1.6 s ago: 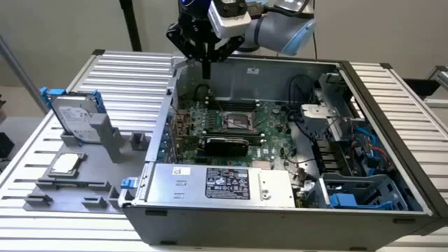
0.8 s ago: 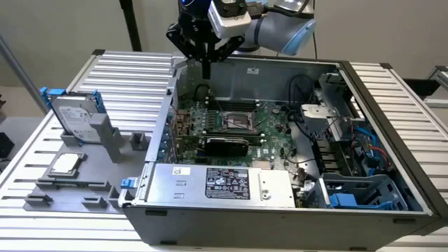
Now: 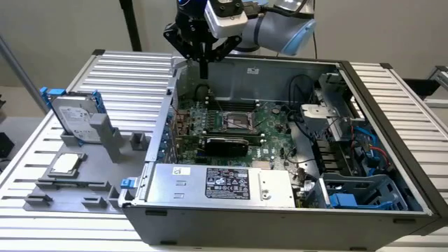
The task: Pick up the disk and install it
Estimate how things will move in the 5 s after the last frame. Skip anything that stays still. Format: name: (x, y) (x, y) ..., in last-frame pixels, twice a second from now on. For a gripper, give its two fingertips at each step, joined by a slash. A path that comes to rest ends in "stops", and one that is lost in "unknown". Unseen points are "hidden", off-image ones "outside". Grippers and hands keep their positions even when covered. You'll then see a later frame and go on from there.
gripper: (209, 77)/(209, 77) (198, 76)/(198, 76) (186, 76)/(186, 76) (174, 76)/(174, 76) (161, 75)/(161, 75) (149, 74)/(149, 74) (137, 74)/(137, 74) (125, 74)/(125, 74) (113, 74)/(113, 74) (101, 74)/(101, 74) (89, 75)/(89, 75)

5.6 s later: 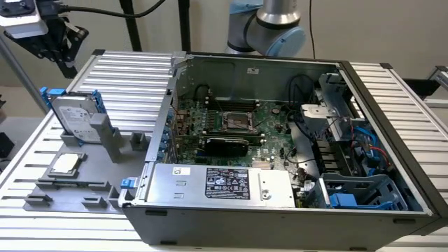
gripper: (75, 76)/(75, 76) (63, 78)/(63, 78) (54, 80)/(54, 80) stops

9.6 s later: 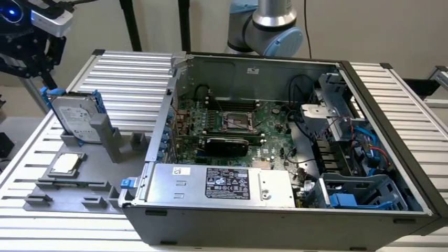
gripper: (53, 88)/(53, 88) (53, 88)/(53, 88) (54, 88)/(54, 88) (55, 88)/(55, 88) (55, 88)/(55, 88) (56, 86)/(56, 86) (56, 85)/(56, 85) (54, 87)/(54, 87) (54, 88)/(54, 88) (63, 70)/(38, 96) (63, 71)/(39, 97)

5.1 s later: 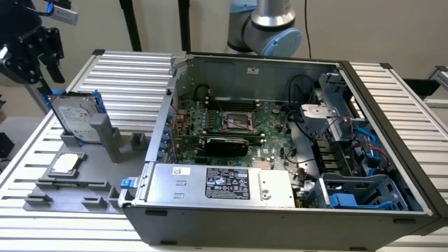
gripper: (64, 72)/(39, 97) (65, 75)/(41, 101) (67, 79)/(43, 104) (69, 82)/(46, 108) (70, 86)/(48, 111) (72, 89)/(50, 115) (74, 91)/(52, 117) (66, 108)/(66, 108) stops

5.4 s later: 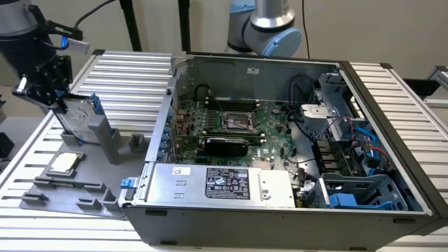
hard disk in blue caddy: (78, 118) (78, 118) (78, 117) (77, 115) (77, 112) (76, 110) (75, 106) (72, 98) (70, 90) (70, 82) (70, 73)
gripper: (65, 110)/(65, 110) (65, 110)/(65, 110) (66, 109)/(66, 109) (66, 109)/(66, 109) (65, 109)/(65, 109) (63, 105)/(63, 105) (59, 97)/(59, 97) (55, 88)/(55, 88) (51, 79)/(51, 79) (50, 68)/(50, 68) (54, 59)/(54, 59)

